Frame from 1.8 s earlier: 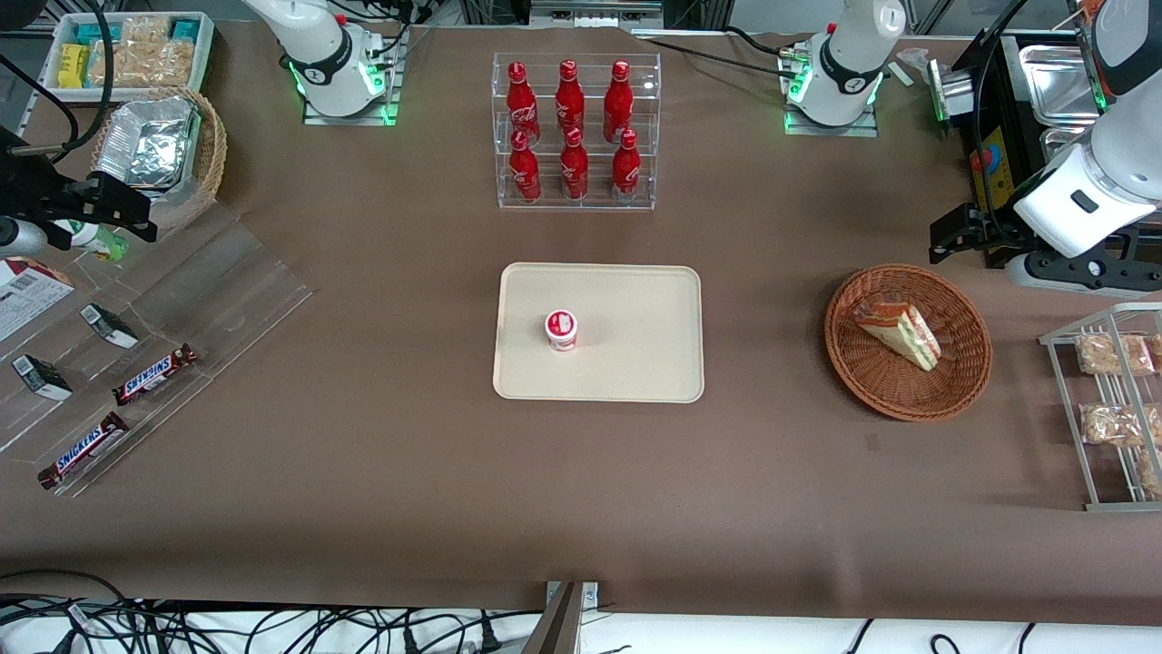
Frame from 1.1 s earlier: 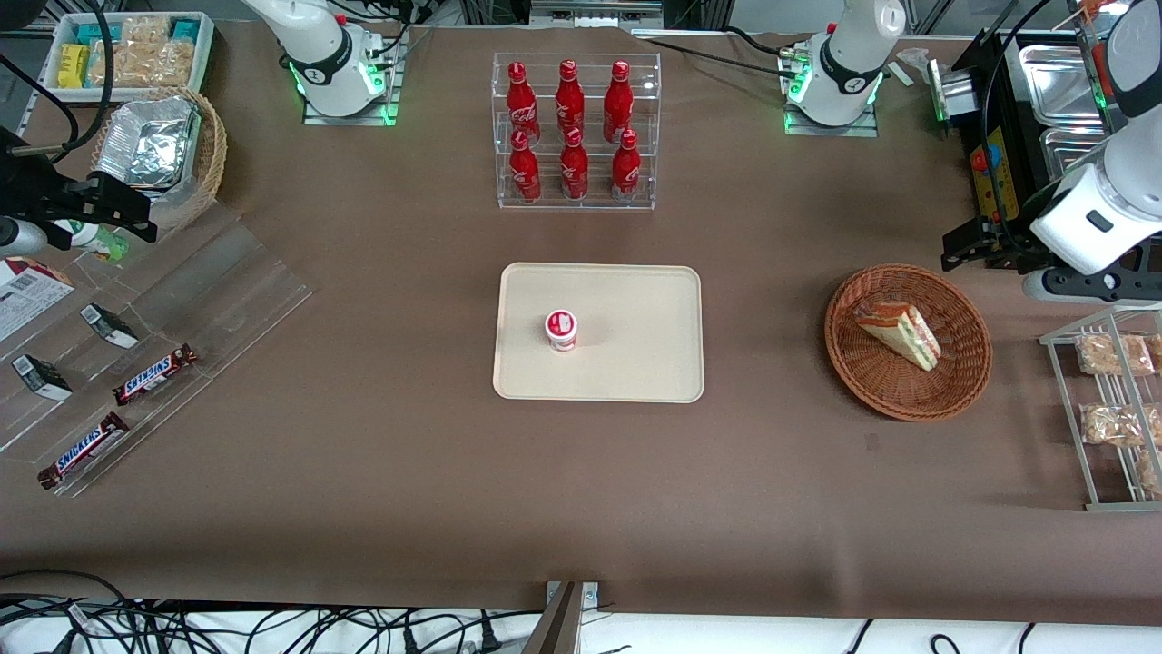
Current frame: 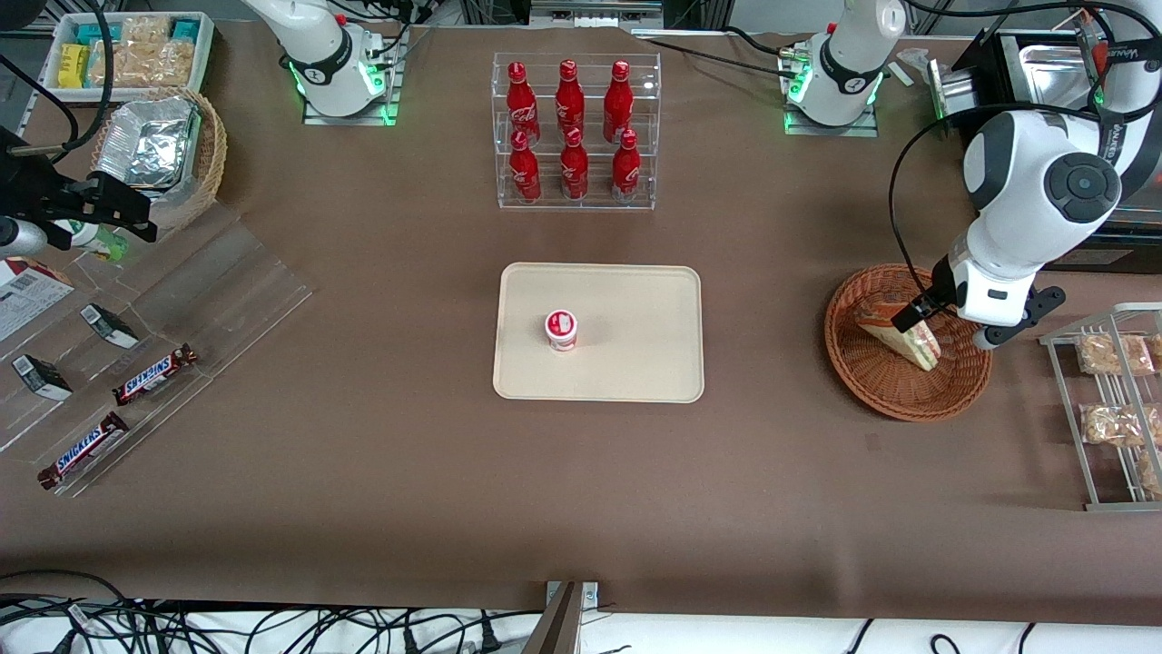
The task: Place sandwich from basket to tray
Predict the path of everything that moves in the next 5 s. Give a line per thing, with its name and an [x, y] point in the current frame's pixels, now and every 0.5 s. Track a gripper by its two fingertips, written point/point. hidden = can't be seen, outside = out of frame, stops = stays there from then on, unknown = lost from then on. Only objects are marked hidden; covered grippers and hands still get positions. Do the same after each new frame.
wrapped triangular sandwich: [902, 334] [902, 334] [902, 334] [902, 334] [902, 334] [912, 335] [936, 335] [947, 328] [898, 318] [777, 304] [711, 309]
gripper: [900, 327]/[942, 298] [903, 338]/[937, 306] [890, 341]/[921, 309] [884, 341]/[914, 310] [882, 340]/[906, 314] [896, 335]/[906, 324] [925, 324]/[936, 314] [939, 316]/[951, 306] [889, 301]/[903, 298] [771, 280]/[783, 281] [699, 274]/[708, 276]

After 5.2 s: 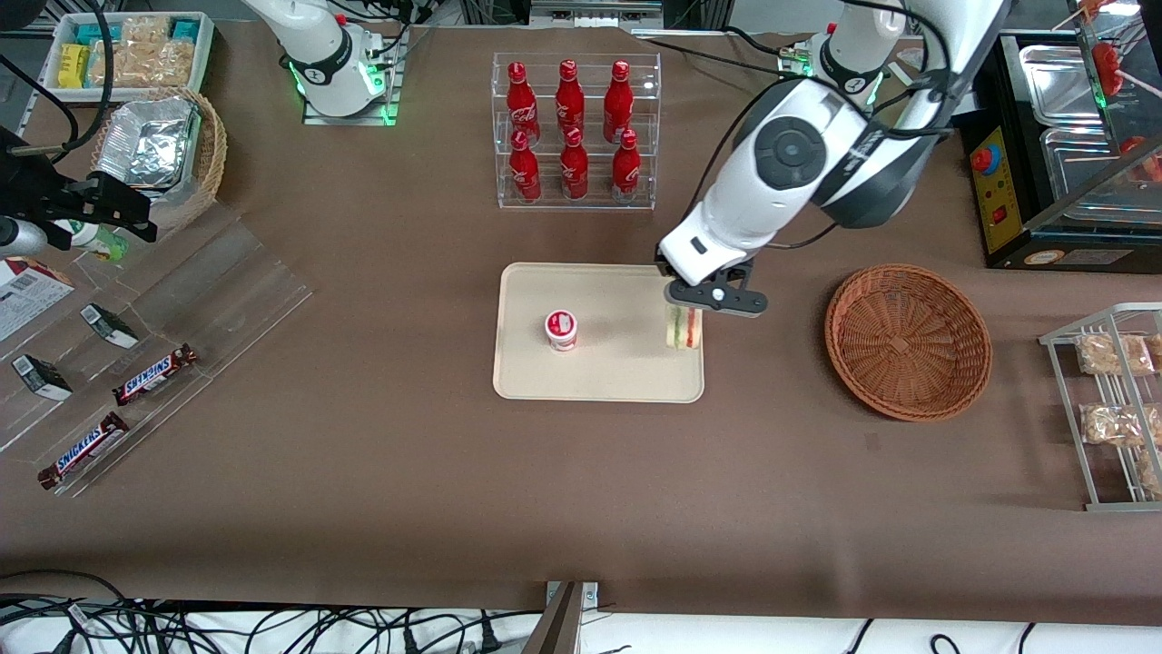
wrapped triangular sandwich: [683, 311] [656, 319] stops
gripper: [678, 283]/[687, 284] [652, 298]/[660, 299] [646, 301]/[654, 302] [643, 302]/[651, 303] [639, 306]/[656, 308] [630, 316]/[676, 320] [677, 343]/[731, 334] [743, 366]/[799, 346] [769, 368]/[824, 344] [838, 337]/[899, 319] [888, 294]/[957, 291]

